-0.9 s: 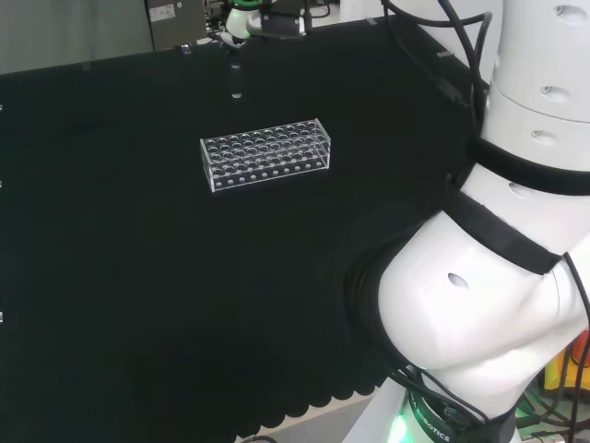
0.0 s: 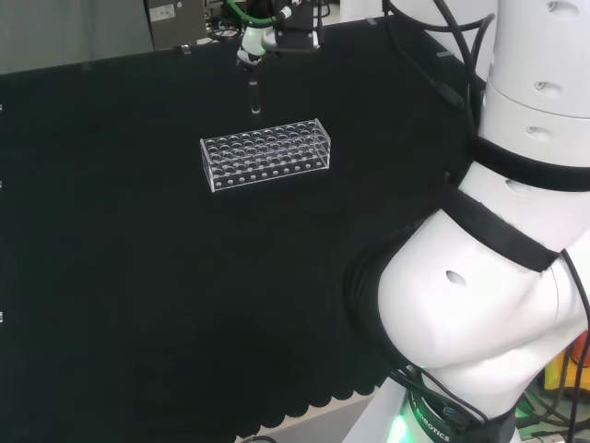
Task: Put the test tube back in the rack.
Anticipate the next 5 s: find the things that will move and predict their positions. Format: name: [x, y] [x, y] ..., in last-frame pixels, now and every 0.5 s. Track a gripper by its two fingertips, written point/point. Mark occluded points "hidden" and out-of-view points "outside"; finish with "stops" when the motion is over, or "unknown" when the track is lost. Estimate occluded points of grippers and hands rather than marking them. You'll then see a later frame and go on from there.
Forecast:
clear glass test tube: [253, 85] [255, 95] [257, 105] [260, 115] [260, 117] [260, 118] [259, 120] [260, 124] [260, 127] [261, 134] [263, 141]
robot gripper: [245, 67]/[256, 65] [248, 78]/[259, 75] [251, 88]/[262, 86] [254, 99]/[265, 96] [254, 101]/[265, 98] [253, 102]/[264, 99] [253, 102]/[264, 100] [253, 106]/[265, 103] [254, 110]/[265, 107] [255, 118]/[267, 115] [256, 126]/[268, 123]

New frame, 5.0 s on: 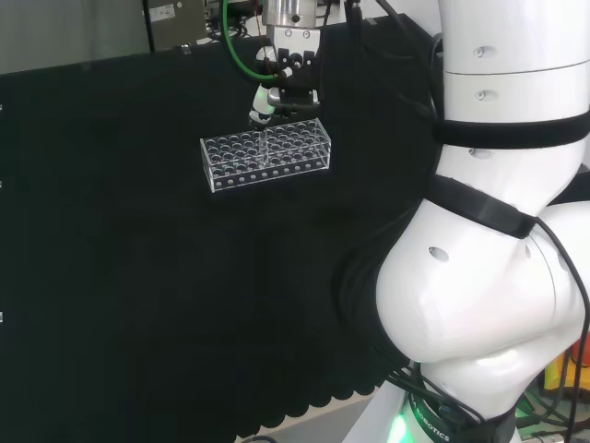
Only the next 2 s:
clear glass test tube: [263, 141] [263, 143] [261, 150] [256, 150] [254, 150]
robot gripper: [256, 126]/[268, 123] [256, 129]/[267, 126] [251, 139]/[268, 134] [242, 143]/[272, 135] [237, 135]/[274, 127]

